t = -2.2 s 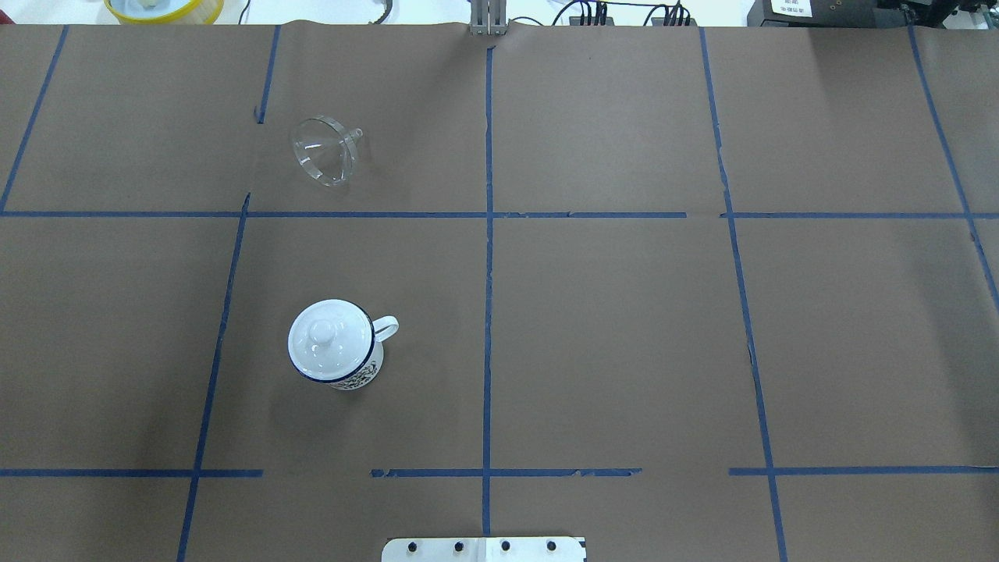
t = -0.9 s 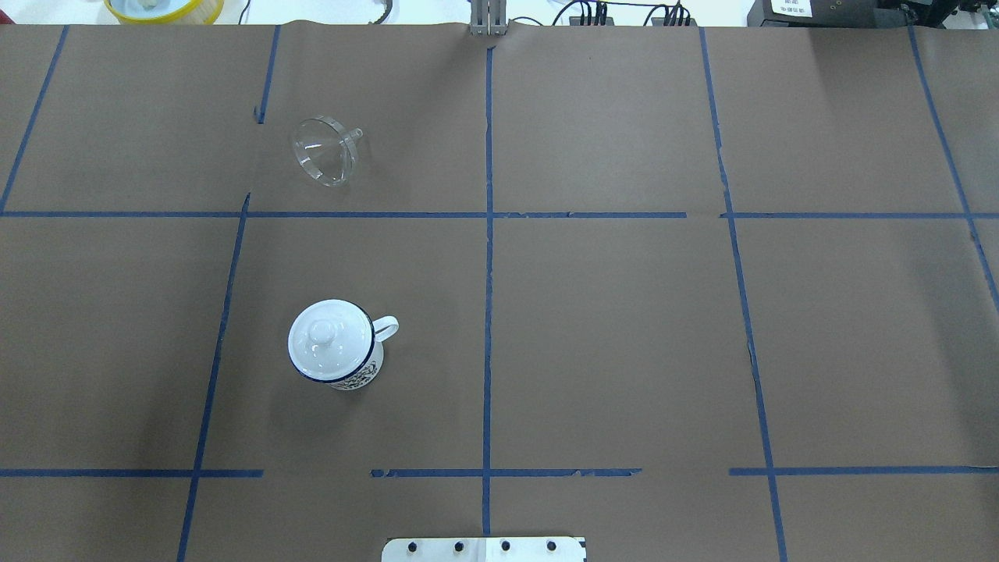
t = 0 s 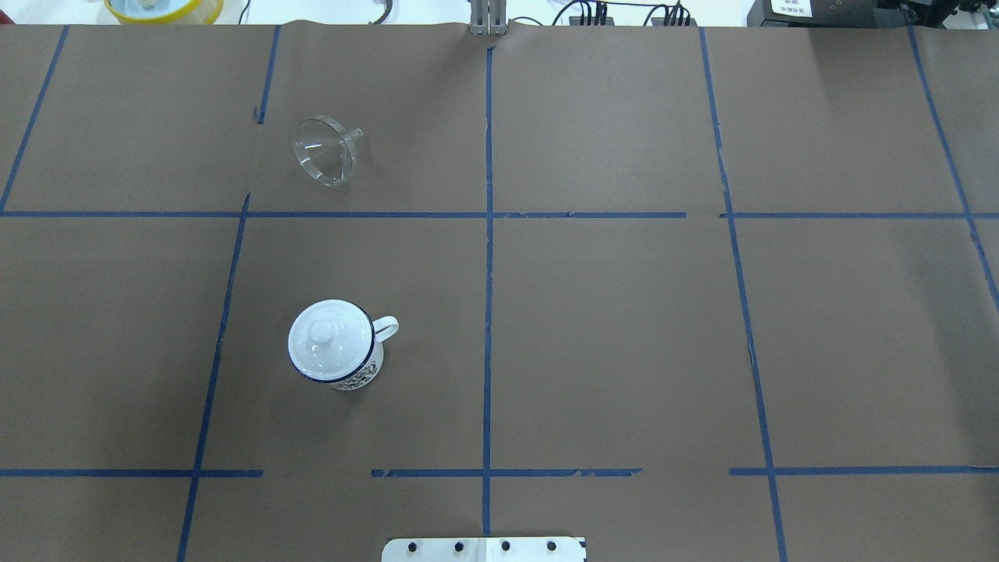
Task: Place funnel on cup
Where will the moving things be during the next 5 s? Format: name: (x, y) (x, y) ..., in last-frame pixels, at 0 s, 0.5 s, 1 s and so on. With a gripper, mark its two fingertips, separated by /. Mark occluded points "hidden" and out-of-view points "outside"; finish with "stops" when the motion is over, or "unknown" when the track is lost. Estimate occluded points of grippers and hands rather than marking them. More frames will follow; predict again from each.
white round lid with knob: (329, 339) (329, 339) (329, 339) (329, 339) (329, 339) (329, 339) (329, 339) (329, 339) (326, 337) (314, 324) (270, 306)
robot's left gripper: outside outside (65, 238)/(135, 204) (205, 271)/(270, 234) (269, 313)/(330, 276) (287, 340)/(345, 303) (294, 349)/(349, 314) (304, 353)/(349, 324) (315, 346)/(339, 330) (300, 330)/(323, 314) (247, 311)/(273, 295)

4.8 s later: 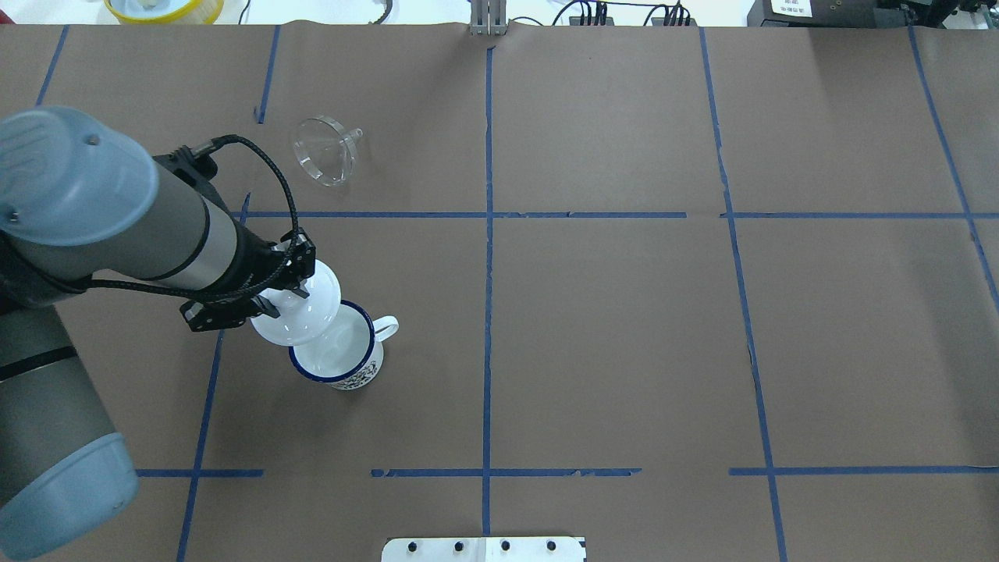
white round lid with knob: (297, 303) (261, 330) (245, 371) (249, 397) stops
robot's left gripper: (276, 312)/(300, 295) (202, 328)/(229, 314) (190, 386)/(214, 373) (229, 404)/(251, 391) (234, 406)/(260, 392) (198, 391)/(258, 355) (167, 333)/(227, 294) (221, 238)/(268, 192) (281, 194)/(307, 142) (296, 162)/(318, 110) (298, 144)/(314, 92)

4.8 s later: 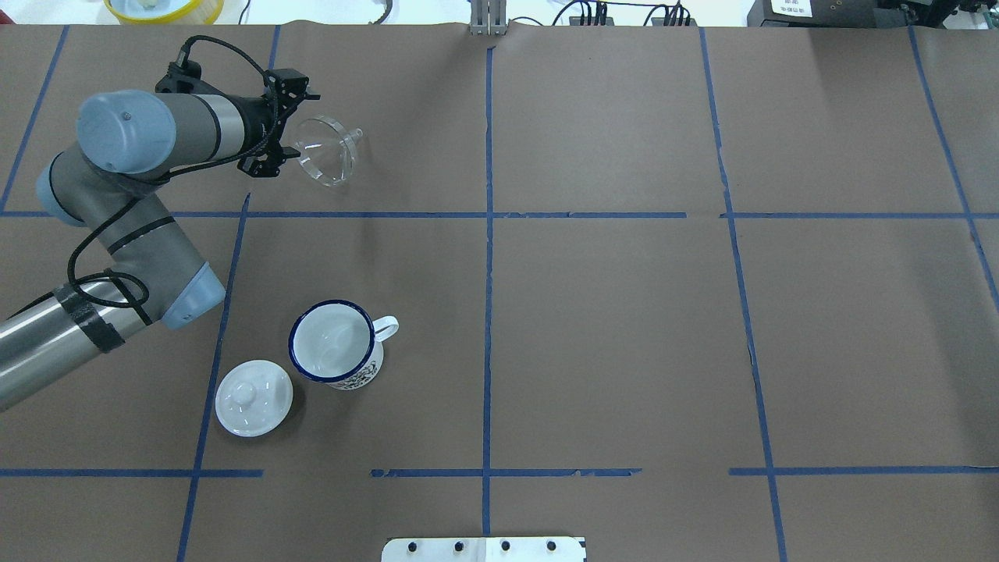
clear glass funnel: (326, 151) (326, 151) (326, 151) (326, 150) (324, 145) (325, 131) (323, 124) (299, 176) (292, 233) (310, 296) (316, 331)
robot's left gripper: (296, 150)/(314, 99) (304, 135)/(316, 84) (312, 130)/(321, 85) (319, 129)/(326, 95) (324, 120)/(327, 106) (323, 79)/(324, 76) (335, 83)/(335, 81) (318, 136)/(319, 133) (309, 191)/(310, 189) (332, 260)/(333, 258) (336, 297)/(338, 295)

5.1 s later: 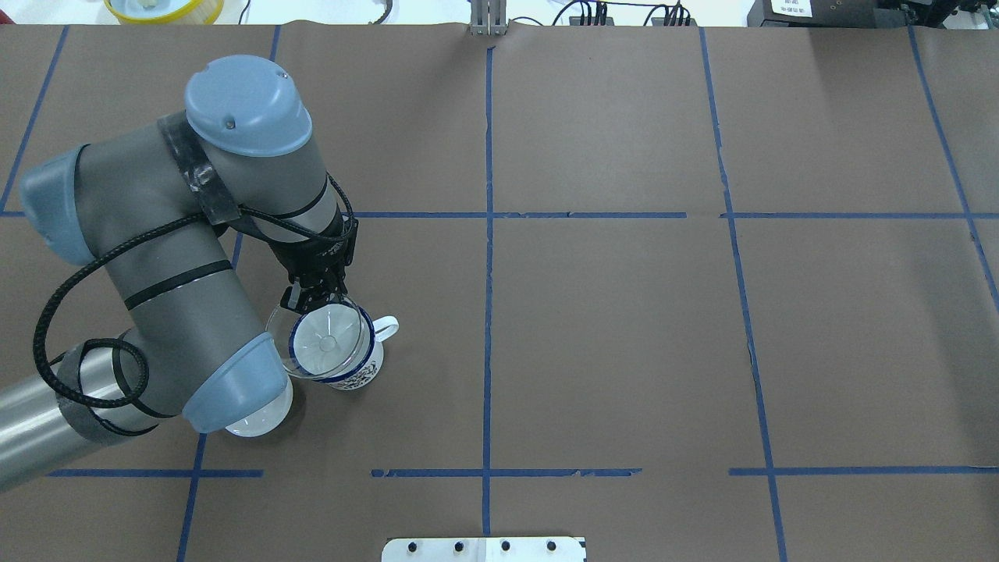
robot's left gripper: (336, 297)/(337, 295) (335, 295)/(337, 292) (340, 296)/(342, 294) (345, 302)/(346, 300) (345, 305)/(346, 302) (335, 317)/(355, 289) (253, 259)/(308, 216) (80, 177)/(153, 155) outside outside outside

